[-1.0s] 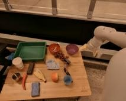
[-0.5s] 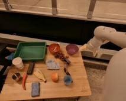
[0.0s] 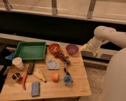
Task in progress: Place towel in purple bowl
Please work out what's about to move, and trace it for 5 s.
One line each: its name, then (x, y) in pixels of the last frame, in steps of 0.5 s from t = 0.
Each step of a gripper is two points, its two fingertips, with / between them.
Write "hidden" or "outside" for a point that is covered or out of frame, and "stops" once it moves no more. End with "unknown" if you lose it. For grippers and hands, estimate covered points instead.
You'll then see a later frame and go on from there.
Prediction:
robot's right gripper: (81, 50)/(94, 55) (81, 50)/(94, 55) (81, 50)/(94, 55) (81, 51)/(94, 55) (71, 54)/(84, 57) (60, 54)/(73, 56) (56, 54)/(69, 56) (52, 57)/(65, 58) (44, 61)/(57, 61) (46, 64)/(58, 63) (46, 64)/(59, 63)

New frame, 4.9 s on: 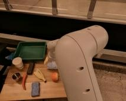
light blue towel: (53, 65) (53, 65) (53, 65) hidden hidden hidden (49, 60) (53, 55) (61, 49) (64, 48) (65, 47)
robot's right gripper: (46, 64)/(59, 63) (47, 65)/(59, 64) (47, 67)/(59, 66) (48, 68)/(57, 68) (52, 68)/(54, 68) (51, 66)/(52, 66) (49, 63)/(49, 63) (51, 60)/(51, 60) (59, 53)/(60, 53) (63, 52)/(63, 52) (63, 51)/(64, 51)

